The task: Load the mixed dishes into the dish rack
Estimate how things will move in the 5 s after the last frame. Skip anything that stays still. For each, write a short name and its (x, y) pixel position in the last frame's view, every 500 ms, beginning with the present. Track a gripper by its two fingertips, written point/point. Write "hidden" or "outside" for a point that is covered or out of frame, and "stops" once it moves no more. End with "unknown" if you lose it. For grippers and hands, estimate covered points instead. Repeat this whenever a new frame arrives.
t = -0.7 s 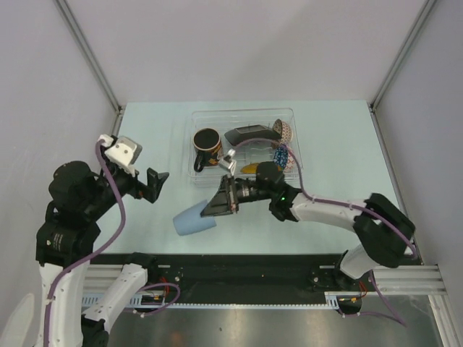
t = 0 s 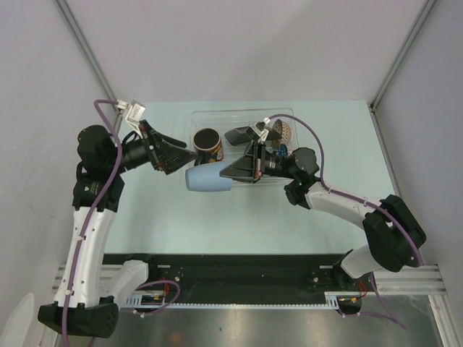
light blue plastic cup: (209, 177) (210, 174) (208, 171) (206, 169) (207, 161) (213, 135) (217, 149) (221, 158) (224, 162) stops
robot's left gripper: (186, 144)/(197, 153) (195, 160)/(200, 170) (200, 165)/(206, 174) (203, 166)/(209, 173) (203, 157)/(210, 164) (200, 128)/(213, 135) (210, 144)/(222, 153) (216, 158)/(226, 170) (218, 161)/(228, 173) (221, 161)/(231, 173) (223, 160)/(233, 173)
robot's right gripper: (220, 173)/(220, 173) (221, 167)/(221, 167) (218, 166)/(218, 166) (215, 165)/(215, 165) (216, 162)/(213, 166) (276, 154)/(284, 156) (284, 168)/(295, 170) (284, 171)/(295, 173) (283, 174)/(294, 177) (283, 177)/(293, 179) (283, 178)/(293, 180)

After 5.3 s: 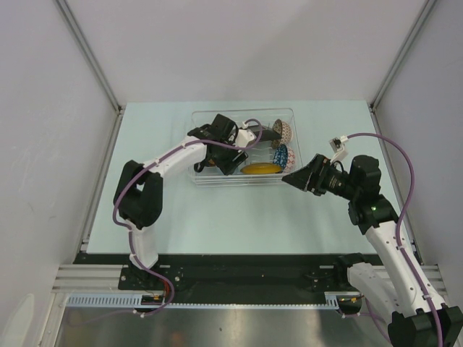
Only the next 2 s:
robot's left gripper: (223, 160)/(233, 173) (222, 157)/(235, 175) (219, 156)/(233, 175) (188, 157)/(209, 175) (159, 159)/(187, 171)

